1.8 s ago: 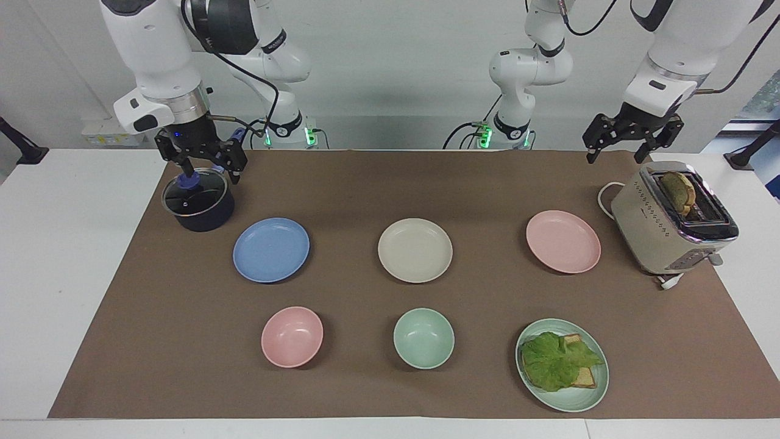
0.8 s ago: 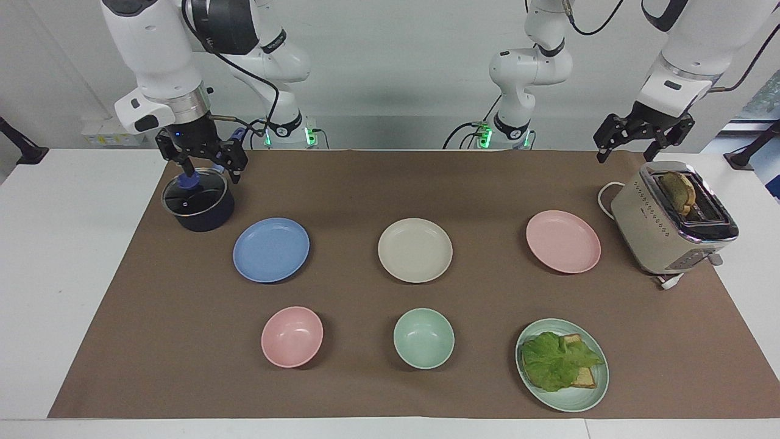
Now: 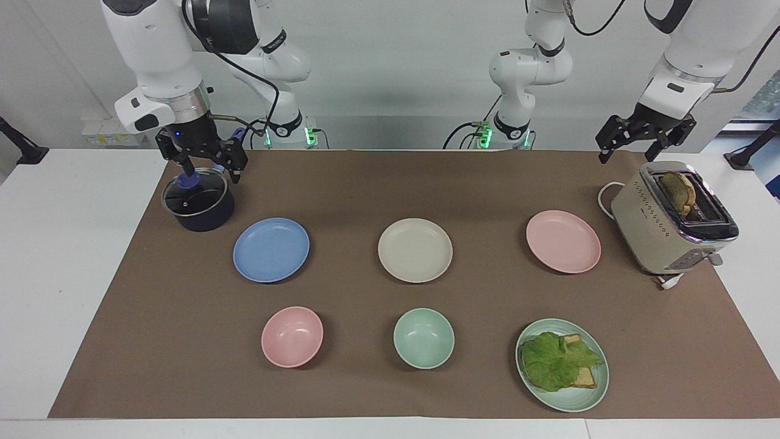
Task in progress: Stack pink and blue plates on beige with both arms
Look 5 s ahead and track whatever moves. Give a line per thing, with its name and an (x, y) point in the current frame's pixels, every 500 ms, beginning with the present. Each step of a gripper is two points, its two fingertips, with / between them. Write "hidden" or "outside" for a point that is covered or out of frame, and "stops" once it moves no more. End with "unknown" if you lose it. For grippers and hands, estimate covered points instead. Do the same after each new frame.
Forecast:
pink plate: (563, 241) (563, 241) (563, 241) (563, 241) (563, 241) (551, 234) (550, 235) (491, 233) (455, 232) (426, 244) (417, 249)
robot's left gripper: (597, 172)/(637, 169) (590, 205)/(622, 199) (574, 228)/(602, 220) (568, 224)/(593, 212) (574, 221)/(582, 217) (577, 220)/(578, 219) (581, 211)/(582, 210) (529, 213)/(530, 212) (466, 216)/(467, 215) (449, 227)/(451, 226) (445, 231)/(467, 223)

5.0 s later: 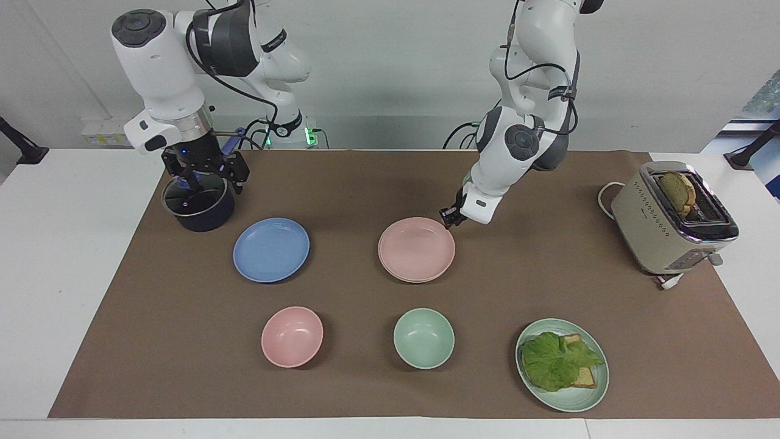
blue plate: (272, 250) (272, 250) (272, 250) (272, 250) (272, 250) (272, 250) (272, 250) (273, 250) (285, 246) (341, 240) (392, 237)
robot's left gripper: (444, 231)/(465, 223) (502, 243)/(532, 235) (557, 229)/(594, 226) (585, 201)/(626, 200) (591, 194)/(633, 193) stops
robot's right gripper: (197, 187)/(237, 191) (197, 187)/(237, 191) (196, 187)/(237, 191) (195, 202)/(235, 205) (208, 240)/(242, 243) (219, 246)/(249, 247) (229, 250)/(251, 250) (240, 252)/(242, 252) (250, 246)/(252, 246) (312, 239)/(314, 239) (362, 235)/(363, 235)

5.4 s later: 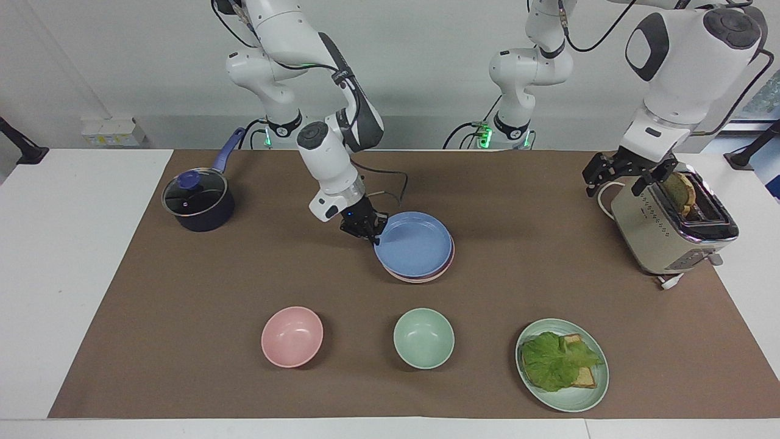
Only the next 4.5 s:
robot's right gripper: (375, 244)/(376, 243) (378, 247)/(380, 246) (379, 246)/(381, 246) (367, 245)/(390, 243) (331, 239)/(362, 238) (262, 224)/(296, 228) (213, 200)/(252, 204) (195, 167)/(237, 172) (199, 164)/(241, 168) (200, 163)/(242, 166)

